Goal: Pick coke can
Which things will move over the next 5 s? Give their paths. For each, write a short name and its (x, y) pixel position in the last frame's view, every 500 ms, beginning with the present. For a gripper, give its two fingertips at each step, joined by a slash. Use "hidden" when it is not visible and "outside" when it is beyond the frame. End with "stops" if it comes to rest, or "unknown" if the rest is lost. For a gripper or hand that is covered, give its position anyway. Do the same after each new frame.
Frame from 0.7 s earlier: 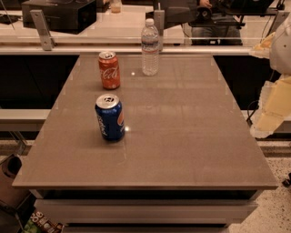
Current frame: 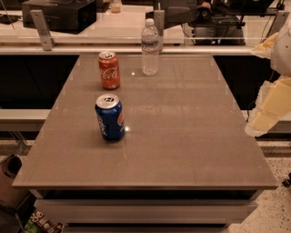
robot gripper: (251, 132)/(253, 52) (227, 124)/(243, 52) (203, 117)/(234, 52) (181, 105)/(218, 48) (170, 99)/(210, 46) (160, 92)/(202, 44) (148, 89)/(191, 45) (136, 87)/(178, 47) (125, 86)/(165, 49) (114, 84)/(153, 50) (103, 81)/(141, 50)

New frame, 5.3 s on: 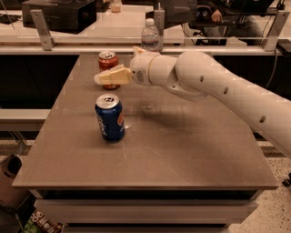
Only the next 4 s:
red Coca-Cola can: (110, 71) (110, 71) (110, 71) (107, 71) (105, 71) (104, 71) (105, 69) (108, 60) (111, 46)
robot gripper: (97, 79)/(134, 49) (93, 78)/(128, 50) (92, 76)/(121, 55) (95, 72)/(108, 59) (95, 71)/(104, 60) (94, 71)/(103, 59) (95, 69)/(104, 57) (98, 59)/(107, 48) (100, 45)/(110, 35)

